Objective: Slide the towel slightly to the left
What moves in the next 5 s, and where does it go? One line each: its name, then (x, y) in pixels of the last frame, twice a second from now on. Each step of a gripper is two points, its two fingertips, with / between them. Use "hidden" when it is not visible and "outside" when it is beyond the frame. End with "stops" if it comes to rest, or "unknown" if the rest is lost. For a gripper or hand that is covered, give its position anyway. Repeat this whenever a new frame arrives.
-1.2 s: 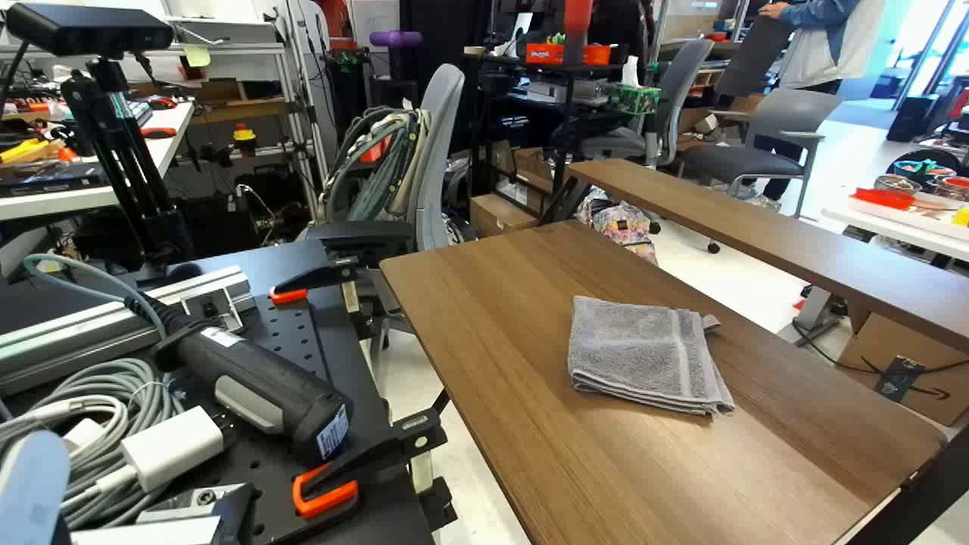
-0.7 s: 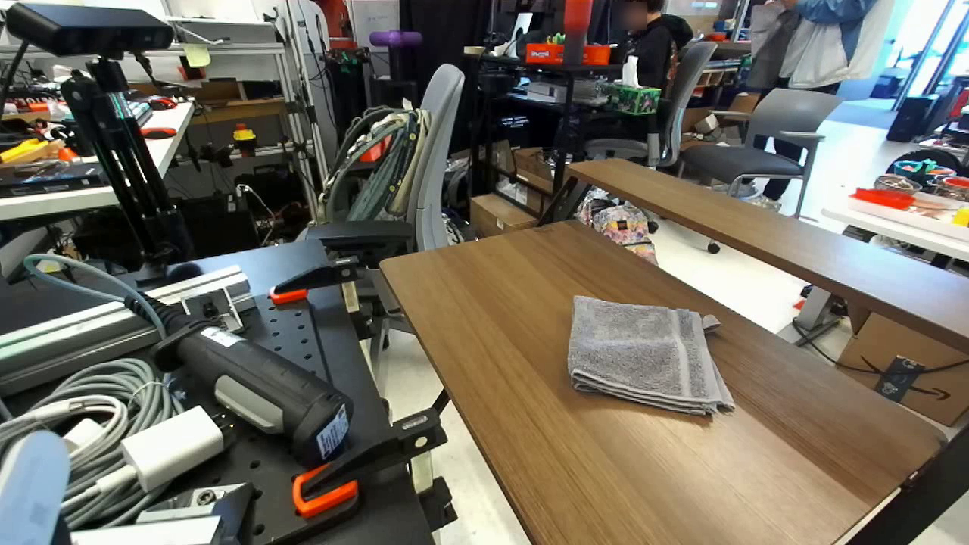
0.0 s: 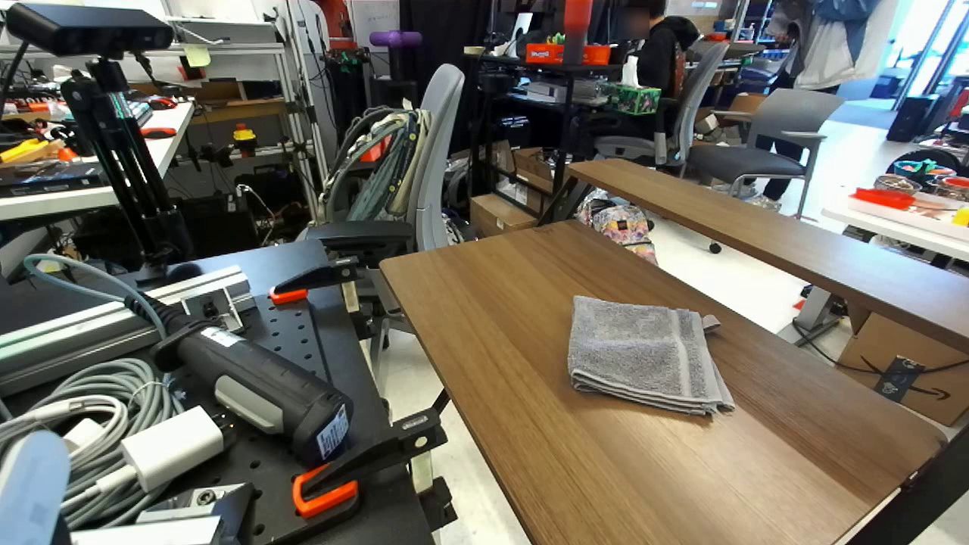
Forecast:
folded gray towel: (647, 354) (647, 354) (647, 354) (647, 354) (647, 354) (647, 354) (647, 354) (647, 354) (647, 354) (634, 353) (616, 352)
gripper: outside outside outside (584, 34)/(532, 30) (617, 110)/(565, 92) (625, 108)/(571, 90) (640, 192)/(590, 162) (676, 264)/(628, 227) (686, 338)/(641, 293) (675, 372)/(634, 325) (650, 408)/(614, 359)

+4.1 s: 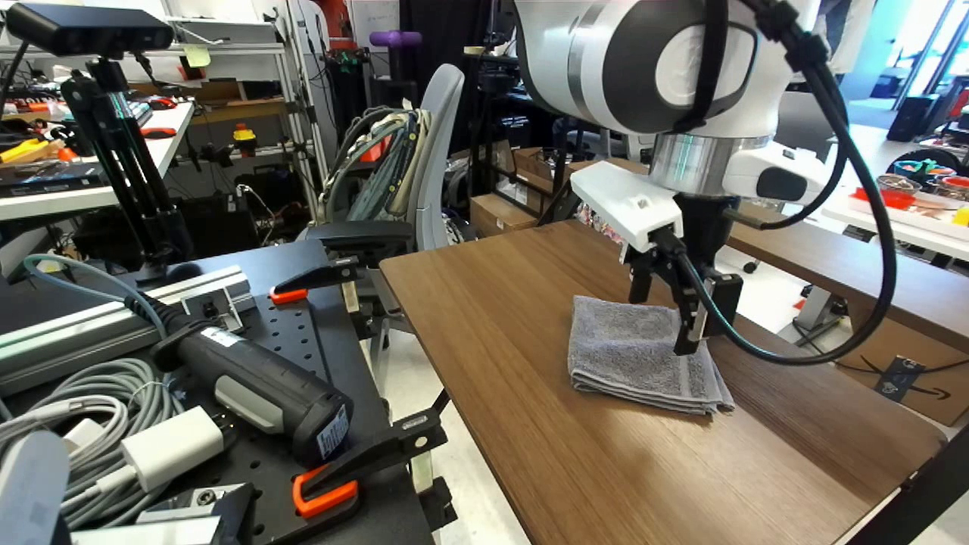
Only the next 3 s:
folded gray towel: (647, 354) (629, 353) (611, 351) (592, 348) (547, 328) (513, 313) (506, 307)
gripper: (682, 350)/(639, 304) (669, 383)/(629, 334) (644, 410)/(608, 361) (597, 410)/(562, 366) (548, 381)/(517, 345) (517, 359)/(490, 329) (505, 330)/(482, 301)

